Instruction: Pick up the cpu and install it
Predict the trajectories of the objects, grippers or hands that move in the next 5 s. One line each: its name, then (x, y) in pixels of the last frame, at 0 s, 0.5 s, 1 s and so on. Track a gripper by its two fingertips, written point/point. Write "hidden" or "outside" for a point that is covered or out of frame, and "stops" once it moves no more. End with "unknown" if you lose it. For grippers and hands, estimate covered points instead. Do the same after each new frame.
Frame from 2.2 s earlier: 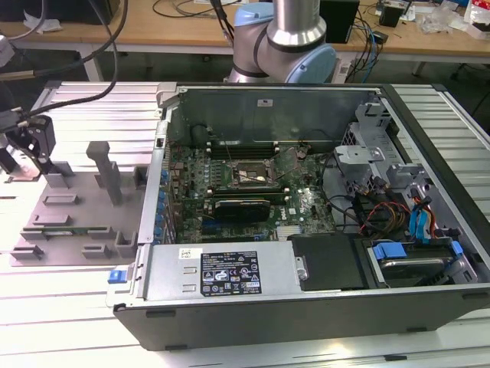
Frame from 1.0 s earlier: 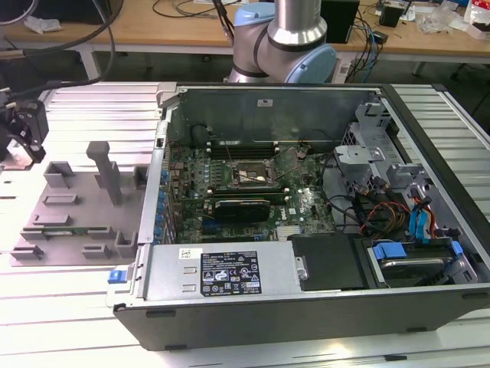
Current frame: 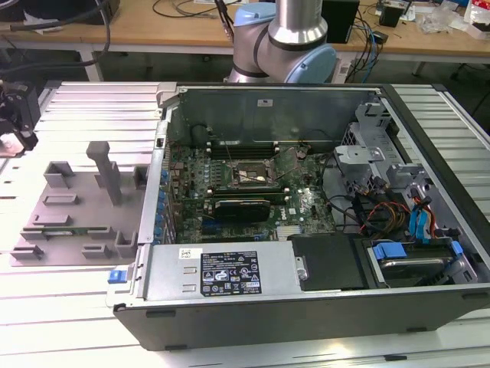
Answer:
square silver CPU chip: (7, 148) (3, 141) (1, 137) hidden hidden hidden hidden hidden hidden hidden hidden
gripper: (36, 153)/(5, 153) (33, 147)/(1, 147) (28, 139)/outside (23, 133)/outside (20, 128)/outside (17, 124)/outside (15, 120)/outside (12, 115)/outside (10, 112)/outside (14, 111)/outside (25, 111)/outside

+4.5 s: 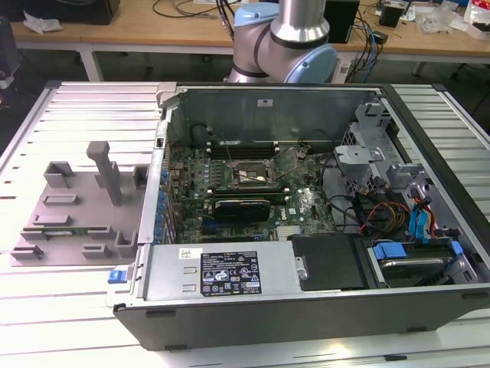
square silver CPU chip: hidden hidden hidden hidden (37, 101) (42, 101) (57, 101) (73, 100) (90, 100) (104, 100) (119, 100)
gripper: (14, 111)/outside (25, 111)/outside (35, 111)/(0, 111) (45, 111)/(10, 111) (60, 111)/(25, 110) (72, 111)/(38, 110) (85, 111)/(50, 110) (100, 110)/(65, 110) (118, 110)/(83, 110) (131, 110)/(97, 109) (141, 110)/(107, 109)

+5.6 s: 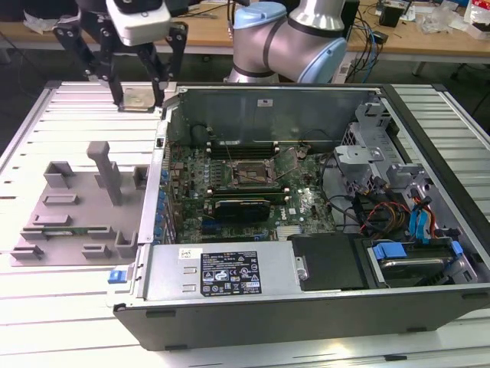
square silver CPU chip: (138, 100) (157, 100) (176, 100) (195, 100) (215, 100) (233, 100) (244, 100) (246, 100) (249, 106) (251, 111) (253, 114)
gripper: (161, 110)/(127, 109) (179, 109)/(146, 109) (196, 109)/(163, 108) (211, 109)/(178, 108) (229, 109)/(197, 108) (250, 108)/(218, 107) (261, 108)/(229, 107) (262, 109)/(230, 108) (264, 113)/(233, 113) (265, 119)/(234, 118) (267, 120)/(237, 120)

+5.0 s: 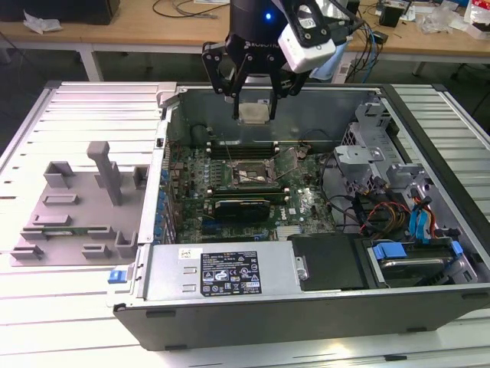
square silver CPU chip: (253, 114) (254, 118) (255, 120) (255, 123) (254, 126) (253, 129) (252, 132) (252, 135) (251, 138) (250, 143) (250, 144)
gripper: (267, 120)/(237, 120) (268, 124)/(239, 124) (268, 126)/(239, 126) (268, 128)/(240, 128) (267, 131)/(239, 131) (266, 133)/(239, 133) (265, 134)/(238, 134) (264, 139)/(238, 139) (263, 143)/(238, 143) (263, 147)/(238, 147) (262, 147)/(237, 148)

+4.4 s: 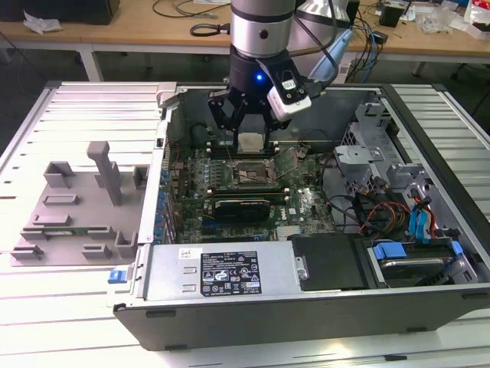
gripper: (263, 146)/(238, 146) (262, 147)/(238, 148) (262, 149)/(237, 149) (261, 153)/(237, 153) (261, 153)/(237, 154) (261, 153)/(237, 154) (261, 153)/(237, 154) (261, 154)/(237, 153) (261, 155)/(237, 153) stops

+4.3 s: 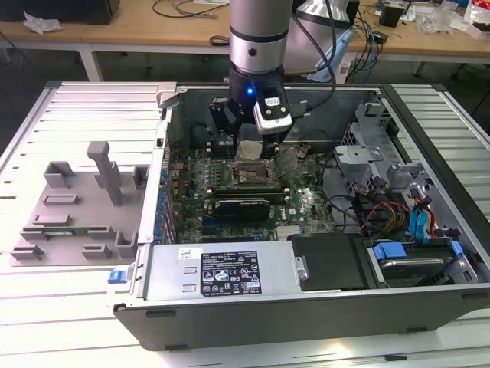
gripper: (262, 156)/(238, 152) (262, 157)/(239, 151) (261, 160)/(241, 150) (261, 161)/(242, 150) (260, 162)/(243, 149) (259, 163)/(244, 149) (258, 164)/(246, 149) (256, 166)/(248, 149) (254, 167)/(250, 149) (258, 167)/(253, 150) (258, 170)/(253, 153)

